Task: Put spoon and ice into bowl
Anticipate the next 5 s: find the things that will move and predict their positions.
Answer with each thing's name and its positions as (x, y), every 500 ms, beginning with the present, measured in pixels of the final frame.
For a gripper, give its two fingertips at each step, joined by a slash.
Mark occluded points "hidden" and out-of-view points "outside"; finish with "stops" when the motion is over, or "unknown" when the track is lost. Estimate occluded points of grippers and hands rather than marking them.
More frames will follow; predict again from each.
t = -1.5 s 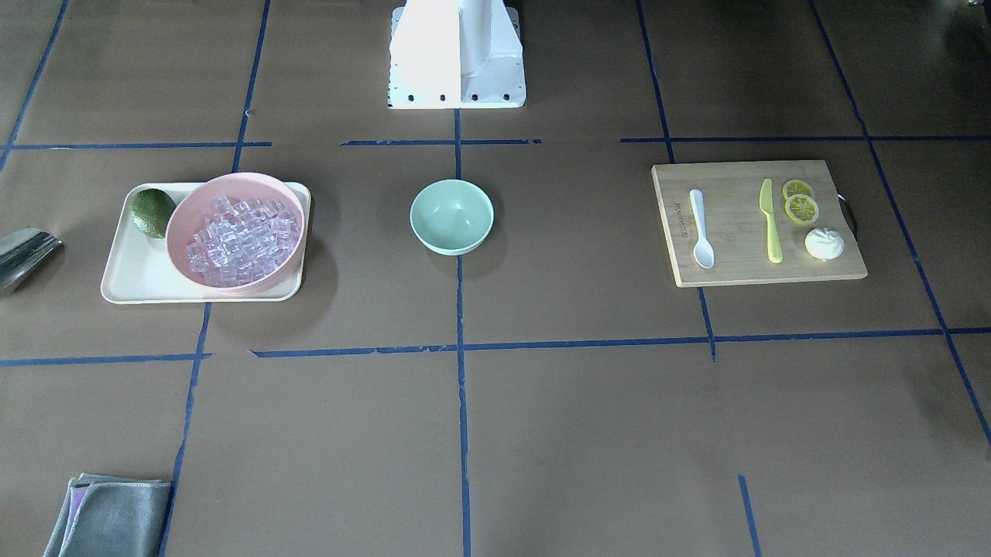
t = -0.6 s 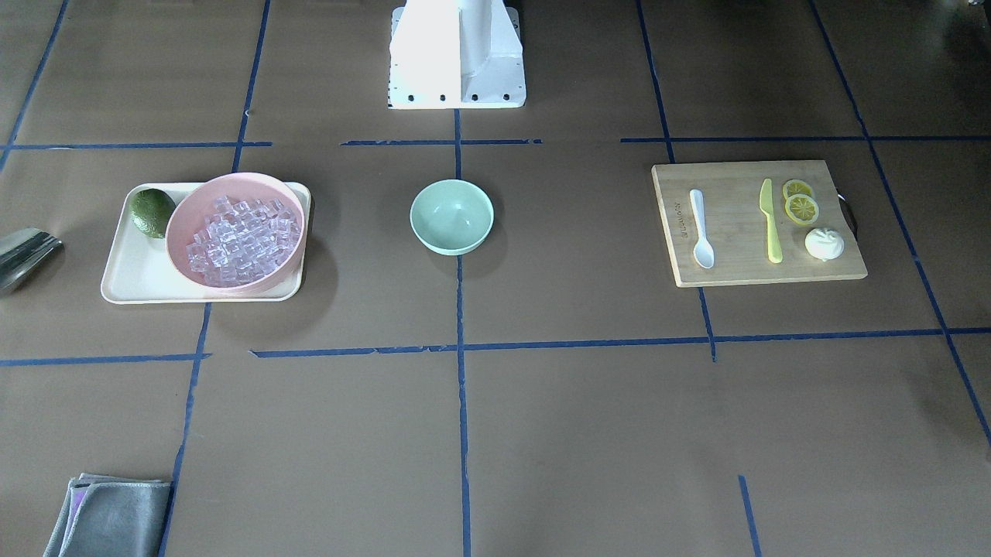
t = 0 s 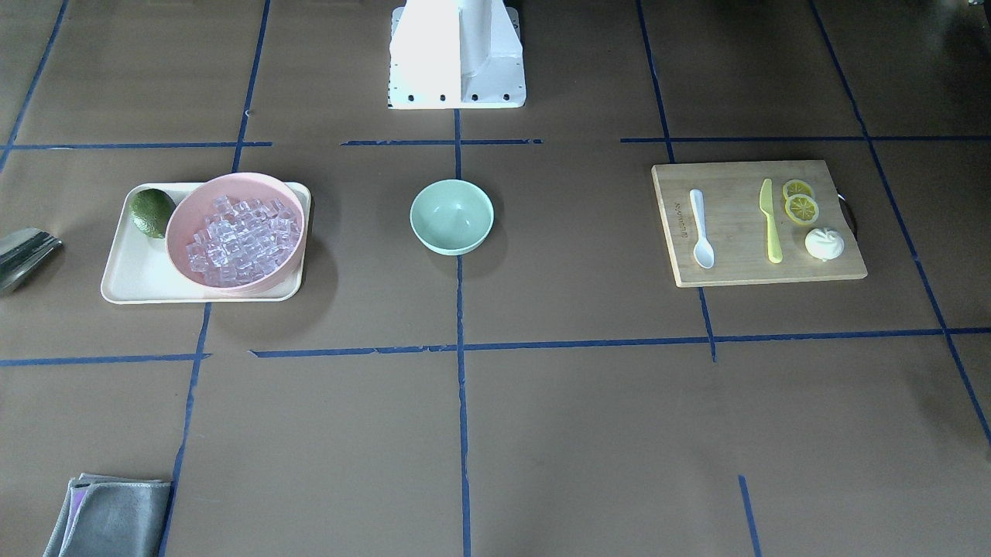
white plastic spoon: (701, 231) (701, 231) (701, 231) (701, 231) (701, 231) (703, 232) (707, 234) (709, 234) (701, 230) (668, 228) (609, 222)
robot's left gripper: outside outside/(977, 222) (900, 252)/(842, 244) (781, 242)/(730, 233) (736, 240)/(687, 231) (725, 240)/(681, 232) (718, 242)/(690, 237) (708, 239)/(700, 238) (706, 237)/(698, 236) (648, 232)/(639, 231) (530, 220)/(521, 218)

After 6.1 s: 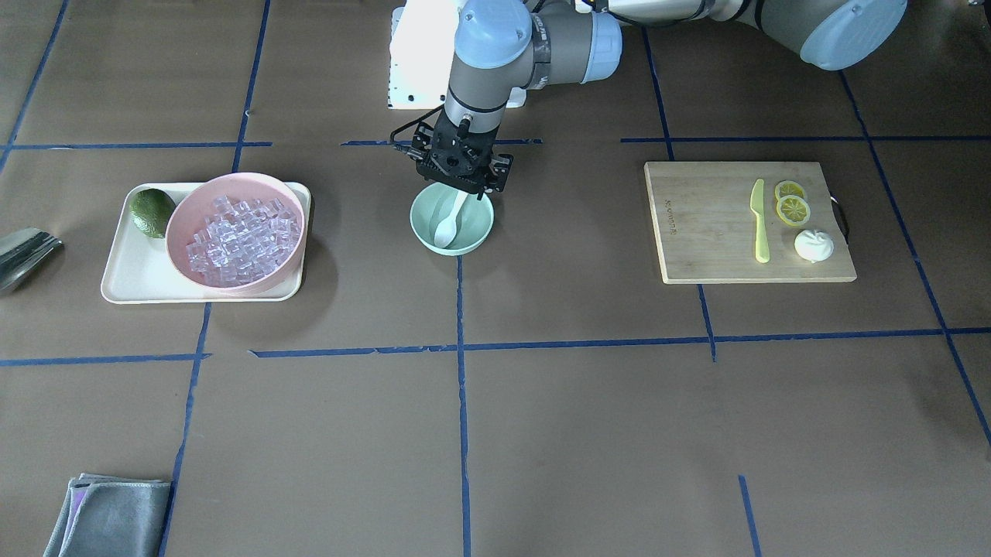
clear ice cube: (223, 227) (223, 227) (223, 227) (223, 227) (223, 227) (223, 227) (223, 227) (223, 227) (223, 227) (223, 227) (260, 225)
robot's left gripper: (469, 204)/(423, 188) (554, 185)/(499, 167) (697, 187)/(635, 175) (884, 190)/(817, 178) outside/(963, 167) outside stops
robot's right gripper: outside outside outside outside (26, 234)/outside (145, 231)/(74, 252) (229, 221)/(165, 240) (255, 212)/(200, 232) (251, 219)/(208, 234) (240, 225)/(216, 234) (235, 227)/(221, 232)

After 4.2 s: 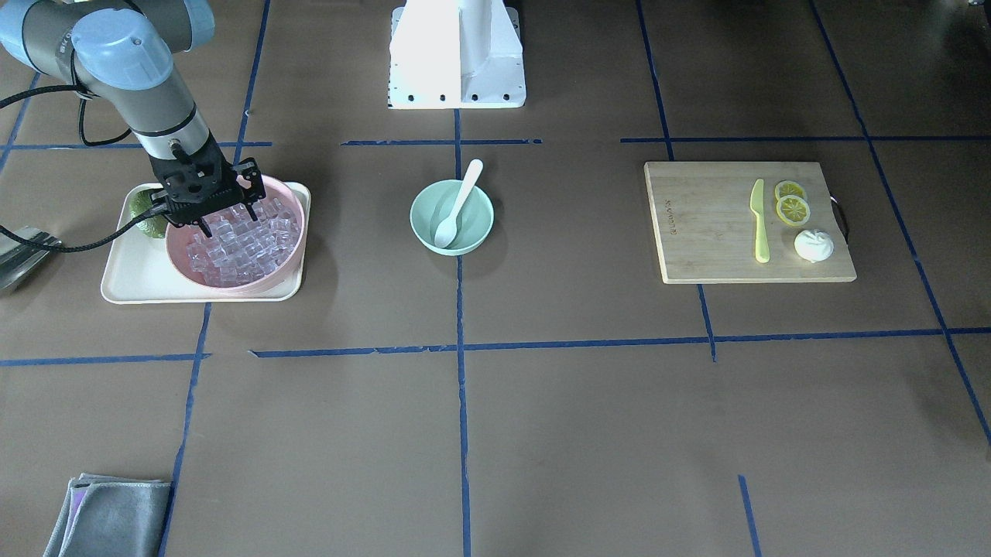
clear ice cube: (223, 227) (223, 227) (287, 223) (360, 218) (430, 214) (438, 218) (443, 223) (444, 229) stops
robot's right gripper: (249, 221)/(211, 234) (232, 228)/(218, 233) (248, 227)/(233, 232) (344, 219)/(329, 220) (443, 219)/(429, 218) (448, 223)/(435, 221) (449, 221)/(437, 219) (470, 223)/(428, 217) (457, 247)/(398, 242) (302, 272)/(235, 280) (49, 262)/outside

